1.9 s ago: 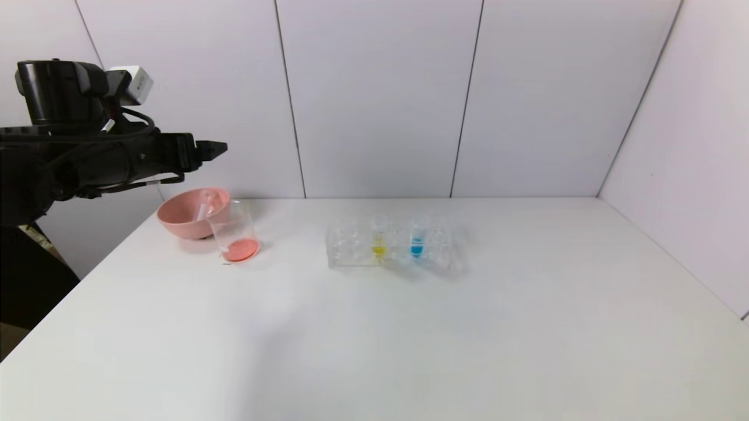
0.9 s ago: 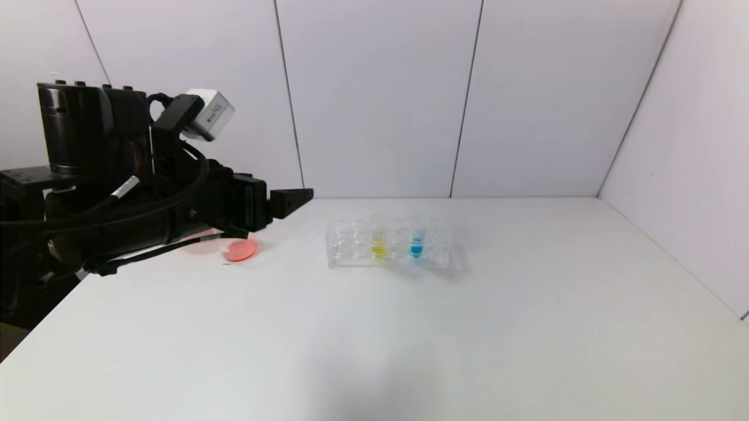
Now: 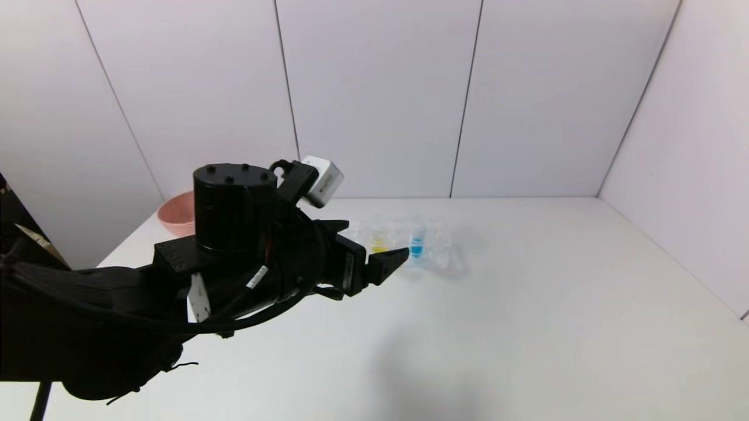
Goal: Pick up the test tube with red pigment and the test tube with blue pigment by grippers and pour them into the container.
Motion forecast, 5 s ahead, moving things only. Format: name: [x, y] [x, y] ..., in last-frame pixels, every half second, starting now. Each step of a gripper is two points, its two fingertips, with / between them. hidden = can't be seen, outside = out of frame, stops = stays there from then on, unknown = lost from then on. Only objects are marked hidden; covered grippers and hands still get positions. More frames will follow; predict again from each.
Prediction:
robot's left gripper: [348, 227]/[400, 251] [380, 237]/[432, 263] [410, 239]/[461, 263] [418, 238]/[467, 258] [413, 231]/[462, 251] [413, 228]/[461, 246] [411, 229]/[458, 245] [410, 224]/[457, 239] [407, 222]/[454, 236] stops

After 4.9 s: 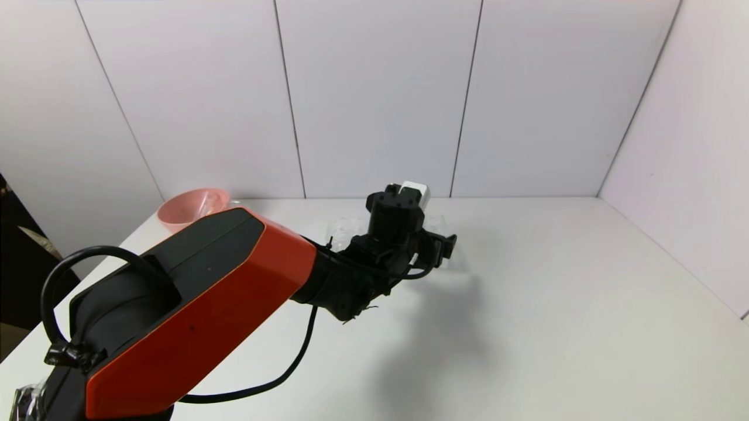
test tube with blue pigment: hidden hidden hidden [421, 228] [425, 212] [424, 189] [388, 160] [346, 136] [286, 131] [244, 129] [214, 126]
robot's left gripper: [409, 224]/[452, 236] [422, 229]/[434, 232] [425, 231]/[435, 234] [427, 221]/[438, 224] [430, 202]/[441, 205] [424, 174]/[437, 177] [399, 143]/[413, 146] [342, 125]/[356, 128] [280, 119]/[293, 121] [235, 119]/[248, 120] [197, 119]/[210, 120]

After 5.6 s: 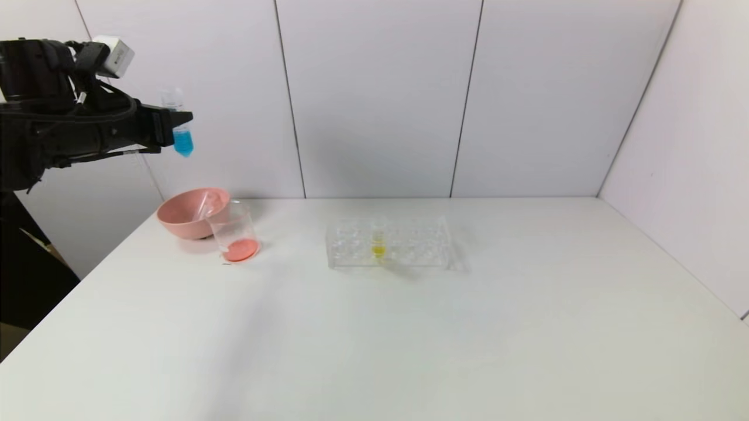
test tube with blue pigment: [178, 123] [176, 140] [175, 155] [178, 168] [180, 180] [181, 190] [182, 194] [185, 195] [188, 197] [191, 198] [194, 200]
robot's left gripper: [174, 113]/[185, 115] [162, 129]/[171, 134] [180, 149]/[187, 156] [187, 160]/[192, 168] [190, 172]/[192, 182] [186, 185]/[187, 196] [188, 189]/[188, 200] [191, 191]/[190, 201] stops

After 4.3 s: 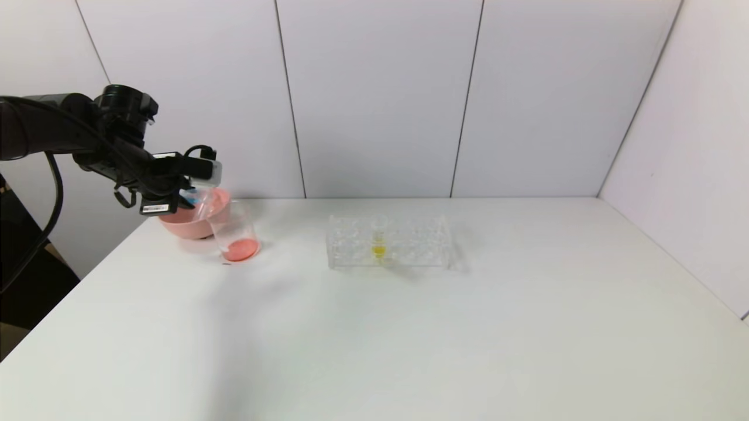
test tube with blue pigment: [190, 198] [193, 199] [195, 199] [197, 199] [198, 199] [200, 199] [202, 199] [204, 198] [206, 198] [204, 191] [186, 156]
robot's left gripper: [192, 193]/[191, 204] [191, 195]/[189, 206] [193, 195]/[191, 206] [194, 195]/[192, 205] [195, 194]/[193, 205] [194, 194]/[192, 204] [192, 194]/[190, 205] [190, 192]/[187, 202] [190, 192]/[187, 202] [191, 191]/[188, 201] [190, 166]/[194, 176]

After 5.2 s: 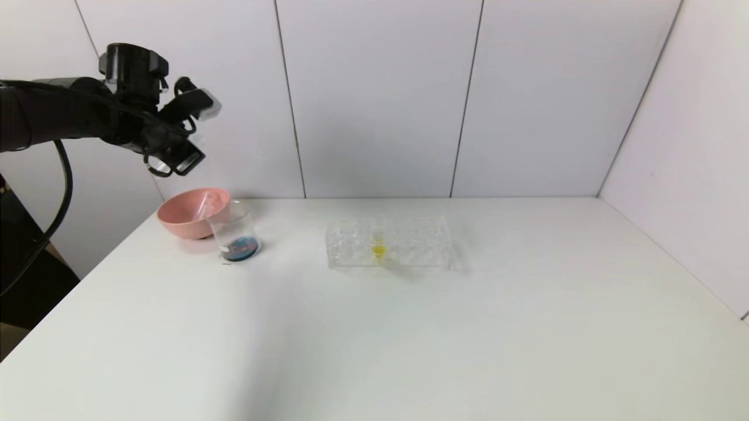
test tube with blue pigment: [179, 143] [175, 130] [167, 149] [162, 177] [169, 186] [176, 190] [184, 196] [192, 203] stops
robot's left gripper: [183, 148]/[192, 157] [169, 113]/[182, 114] [164, 144]/[177, 144] [157, 169]/[170, 169] [164, 177]/[176, 176] [172, 178]/[183, 177] [168, 179]/[193, 177] [154, 176]/[202, 173] [130, 156]/[185, 155] [86, 126]/[154, 131] [45, 105]/[119, 128]

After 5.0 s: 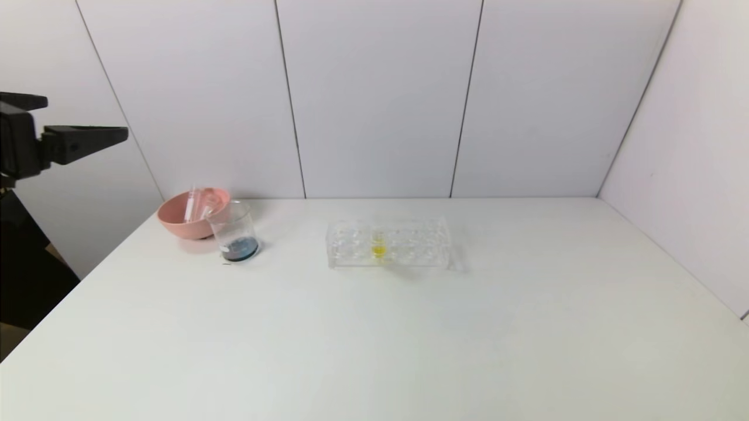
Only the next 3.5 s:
robot's left gripper: [45, 105]/[119, 128] outside outside outside outside outside stops

